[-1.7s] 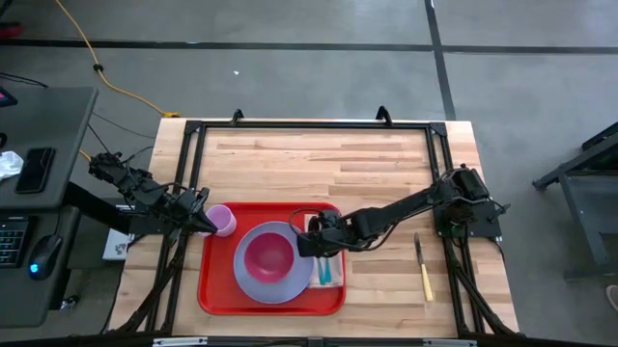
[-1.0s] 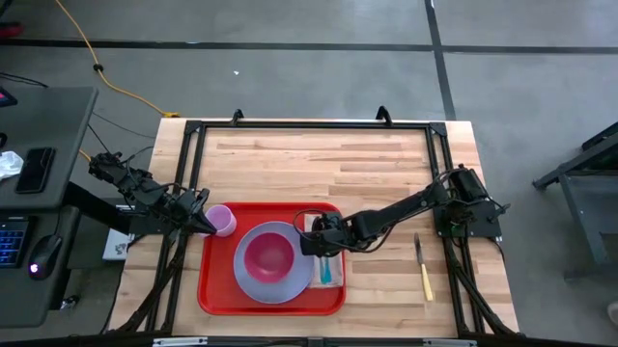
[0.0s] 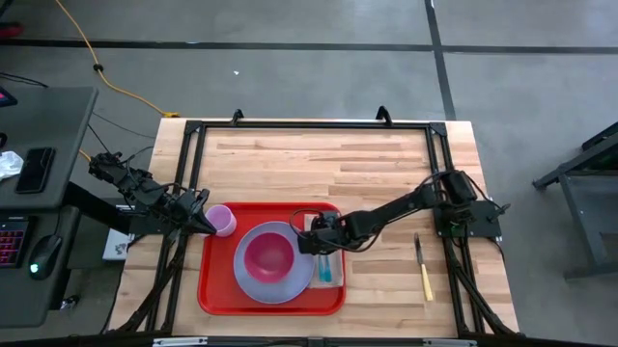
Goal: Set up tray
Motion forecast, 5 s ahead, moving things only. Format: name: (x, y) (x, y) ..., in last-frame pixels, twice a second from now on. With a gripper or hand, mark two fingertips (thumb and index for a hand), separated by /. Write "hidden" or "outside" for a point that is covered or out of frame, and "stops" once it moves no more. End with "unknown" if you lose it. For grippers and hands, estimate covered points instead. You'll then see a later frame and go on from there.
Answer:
robot's right gripper: (316, 245)/(316, 245) (315, 246)/(315, 246) (314, 246)/(315, 245) (313, 245)/(315, 245) (315, 242)/(316, 242) (336, 235)/(336, 235) (368, 241)/(368, 241) (387, 239)/(387, 239) (409, 234)/(409, 234) (426, 242)/(426, 242) (421, 266)/(421, 266)

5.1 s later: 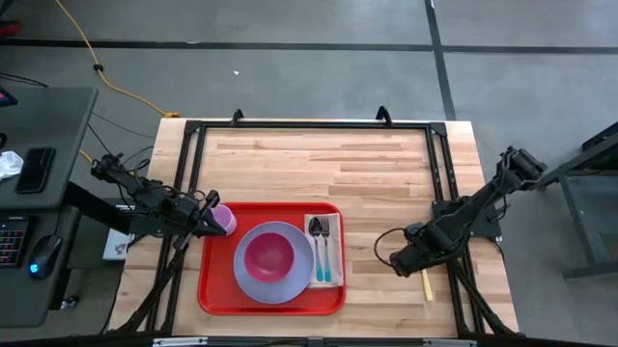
yellow-handled knife: (423, 267) (423, 267) (423, 267) (423, 267) (424, 267) (424, 267) (424, 267) (422, 267) (411, 268) (379, 264) (350, 258)
robot's right gripper: (422, 267)/(422, 267) (422, 270)/(426, 269) (420, 269)/(428, 267) (419, 272)/(426, 270) (420, 271)/(428, 269) (421, 269)/(429, 267) (421, 266)/(423, 266) (420, 269)/(421, 269) (412, 274)/(413, 274) (376, 261)/(377, 261) (345, 257)/(346, 257)

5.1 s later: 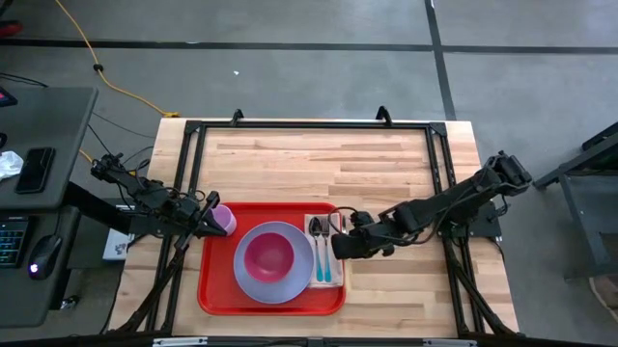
yellow-handled knife: (346, 257) (340, 252) (334, 246) stops
robot's left gripper: (227, 234)/(225, 236) (226, 236)/(224, 238) (226, 236)/(224, 238) (225, 237)/(224, 239) (225, 237)/(224, 239) (225, 238)/(223, 240) (224, 238)/(223, 240) (224, 239)/(222, 241) (224, 239)/(222, 241) (223, 239)/(222, 241) (217, 240)/(215, 242)
robot's right gripper: (344, 257)/(345, 257) (335, 245)/(336, 245) (332, 246)/(333, 246) (331, 249)/(332, 249) (333, 250)/(333, 250) (333, 251)/(333, 251) (332, 251)/(333, 251) (332, 251)/(333, 251) (329, 251)/(334, 251) (328, 253)/(333, 253) (322, 243)/(327, 242)

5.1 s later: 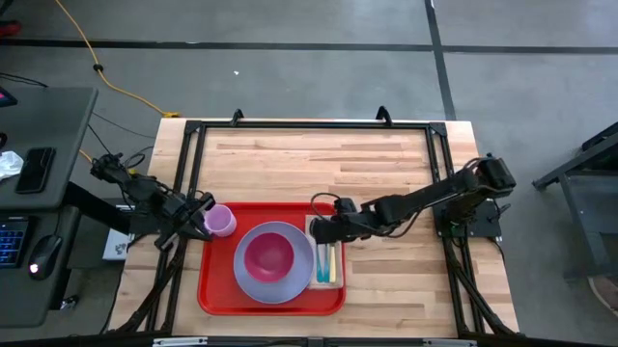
robot's left gripper: (213, 239)/(210, 241) (210, 239)/(207, 241) (209, 239)/(207, 241) (209, 240)/(206, 242) (208, 239)/(206, 241) (207, 238)/(205, 240) (213, 239)/(211, 241) (215, 238)/(213, 240) (221, 234)/(219, 236) (224, 230)/(222, 232) (230, 237)/(229, 240)
robot's right gripper: (322, 237)/(327, 237) (324, 227)/(328, 225) (333, 217)/(337, 213) (363, 205)/(366, 200) (385, 197)/(389, 192) (371, 216)/(373, 212) (373, 211)/(374, 207) (382, 198)/(383, 195) stops

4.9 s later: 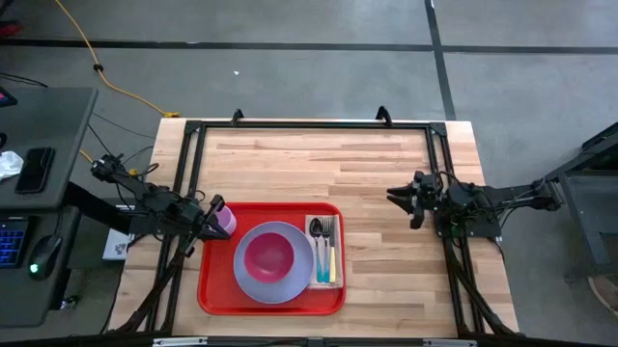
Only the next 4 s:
human hand: outside outside outside outside outside outside (1, 273)/(14, 265) (22, 260)/(40, 244) (23, 257)/(39, 240)

